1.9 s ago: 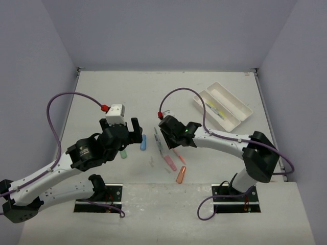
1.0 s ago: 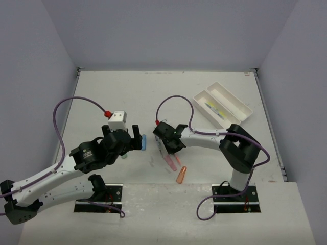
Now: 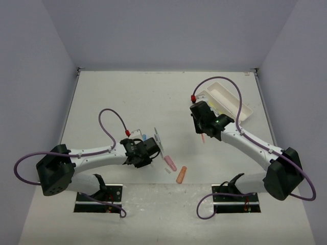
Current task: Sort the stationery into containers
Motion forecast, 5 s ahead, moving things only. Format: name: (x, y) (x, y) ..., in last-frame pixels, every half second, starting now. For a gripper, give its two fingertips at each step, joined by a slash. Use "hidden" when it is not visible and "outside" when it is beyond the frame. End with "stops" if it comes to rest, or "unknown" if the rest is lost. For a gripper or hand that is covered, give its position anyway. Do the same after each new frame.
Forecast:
orange pen: (201, 132) (201, 132) (201, 133) (201, 133) (195, 134) (186, 135) (174, 142) (171, 142) (171, 141) (172, 141) (173, 139)
clear pen cap: (151, 162) hidden hidden hidden hidden (166, 127) (166, 116) (168, 117) (170, 119) (171, 120) (171, 121)
robot's left gripper: (144, 163)/(147, 162) (148, 162)/(151, 161) (149, 162)/(152, 162) (151, 162)/(152, 162) (151, 163)/(152, 162) (162, 139)/(163, 139) (165, 112)/(165, 112) (169, 116)/(169, 116) (170, 120)/(170, 120) (171, 121)/(171, 121) (172, 122)/(172, 122)
robot's right gripper: (200, 126)/(201, 126) (199, 126)/(200, 126) (199, 127)/(200, 127) (199, 127)/(200, 127) (198, 127)/(199, 127) (188, 129)/(188, 129) (171, 142)/(172, 142) (170, 140)/(170, 139) (171, 140)/(171, 140) (171, 139)/(172, 138) (173, 136)/(173, 135)

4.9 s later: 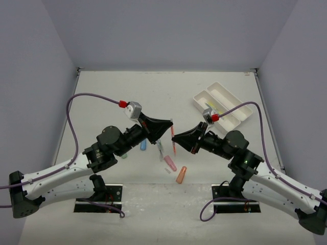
orange pen: (173, 140) (170, 133) (168, 133) (168, 135) (167, 136) (165, 135) (160, 129) (157, 126) hidden hidden hidden
clear pen cap: (172, 122) (170, 117) (166, 117) (166, 120) (165, 120) hidden hidden hidden hidden hidden hidden
robot's left gripper: (172, 122)/(172, 122) (168, 120)/(171, 122) (171, 124)/(171, 125) (167, 121)/(175, 130) (164, 115)/(172, 121) (170, 118)/(171, 119) (163, 110)/(163, 110) (154, 114)/(161, 116) (108, 102)/(126, 100) (118, 124)/(138, 126) (123, 130)/(141, 134)
robot's right gripper: (173, 137)/(173, 136) (169, 131)/(170, 130) (166, 132)/(167, 131) (160, 136)/(160, 136) (160, 138)/(160, 137) (159, 138)/(160, 137) (153, 127)/(154, 126) (153, 125)/(153, 124) (175, 116)/(176, 116) (215, 105)/(215, 104) (220, 107)/(222, 106)

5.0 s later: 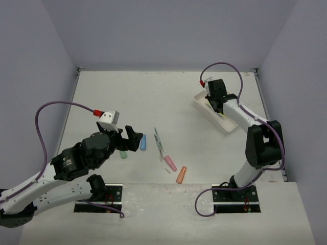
clear pen cap: (161, 158) (161, 158) (161, 158) (161, 158) (161, 158) (161, 158) (161, 158) (161, 158) (160, 159) (155, 161) (149, 163)
robot's left gripper: (123, 130)/(142, 134) (120, 129)/(139, 133) (109, 127)/(131, 127) (113, 135)/(132, 132) (111, 137)/(130, 132) (109, 132)/(127, 127) (105, 130)/(125, 127) (106, 131)/(126, 128) stops
robot's right gripper: (221, 106)/(222, 106) (216, 107)/(220, 105) (167, 119)/(175, 116) (169, 141)/(177, 139) (176, 141)/(189, 137) (165, 145)/(169, 144) (159, 154)/(163, 152) (158, 143)/(161, 142) (158, 137)/(161, 136) (159, 139)/(161, 138) (161, 137)/(161, 137)

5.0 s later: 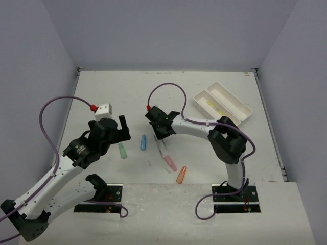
green pen: (162, 138) (191, 123) (196, 131) (195, 131) (194, 131) (186, 138) (172, 147) (166, 148) stops
clear pen cap: (149, 163) (145, 164) hidden hidden hidden hidden hidden (162, 125) stops
robot's left gripper: (108, 132)/(127, 129) (129, 148)/(148, 146) (139, 163)/(150, 162) (137, 161)/(144, 160) (141, 163)/(145, 162) (144, 161)/(144, 161) (157, 118)/(157, 118) (162, 123)/(162, 123) stops
robot's right gripper: (161, 136)/(162, 136) (189, 116)/(190, 116) (195, 127)/(195, 127) (194, 127)/(195, 127) (194, 126)/(194, 126) (189, 129)/(190, 129) (170, 150)/(170, 150) (165, 148)/(165, 148) stops

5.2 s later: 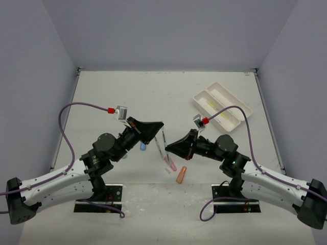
green pen: (166, 148) (167, 146) (167, 145) (166, 146) (167, 145) (167, 145) (166, 141) (165, 138) (159, 137) stops
clear pen cap: (162, 124) (163, 124) (163, 124) (162, 122) (162, 122) (163, 122) (162, 121) (161, 120) (155, 120) stops
robot's right gripper: (166, 147)/(166, 147) (167, 145)/(167, 145) (167, 144)/(167, 144) (166, 146)/(166, 146) (166, 145)/(166, 145) (166, 144)/(167, 144) (166, 141)/(166, 141) (164, 136)/(165, 136) (159, 136)/(159, 136) (158, 136)/(159, 135) (152, 140)/(152, 139)

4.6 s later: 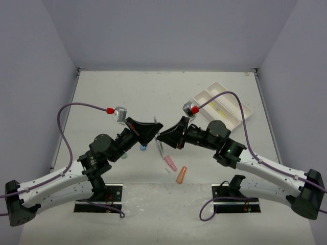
green pen: (159, 136) (159, 136) (159, 136) (159, 136) (154, 129) (149, 121) (153, 114) (155, 121) (156, 125) stops
clear pen cap: (155, 120) (155, 120) (156, 120) hidden hidden (142, 105) (148, 98) (150, 106) (150, 110) stops
robot's left gripper: (162, 124)/(162, 124) (162, 124)/(163, 126) (155, 116)/(161, 120) (157, 117)/(158, 118) (156, 115)/(156, 115) (149, 112)/(149, 113) (147, 117)/(150, 118) (143, 110)/(156, 118) (149, 107)/(155, 111) (152, 109)/(154, 110) (152, 108)/(152, 108)
robot's right gripper: (157, 137)/(158, 135) (152, 140)/(152, 139) (152, 140)/(152, 139) (152, 139)/(152, 139) (151, 134)/(151, 133) (143, 121)/(143, 121) (145, 122)/(146, 121) (149, 124)/(150, 124) (150, 132)/(150, 131) (150, 133)/(150, 132) (149, 130)/(149, 129)

